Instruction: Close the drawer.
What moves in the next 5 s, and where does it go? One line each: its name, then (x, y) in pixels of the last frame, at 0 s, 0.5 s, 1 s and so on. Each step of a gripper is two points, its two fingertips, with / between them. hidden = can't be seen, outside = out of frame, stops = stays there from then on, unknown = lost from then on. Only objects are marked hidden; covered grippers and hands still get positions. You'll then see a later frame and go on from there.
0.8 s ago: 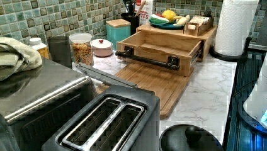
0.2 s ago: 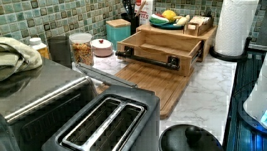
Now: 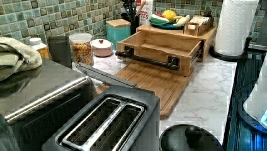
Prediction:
wooden drawer with black handle: (159, 51) (159, 51) (159, 51) (159, 51) (159, 51) (160, 51) (162, 49) (167, 45) (172, 41) (174, 40) (174, 40)
black robot gripper: (131, 22)/(133, 22) (130, 36)/(133, 36) (131, 49)/(133, 48) (131, 59)/(134, 59) (132, 70)/(135, 69) (136, 71)/(139, 70) (140, 67)/(142, 66) (144, 60)/(146, 60) (152, 54)/(155, 54) (155, 52)/(158, 51) (155, 52)/(158, 51)

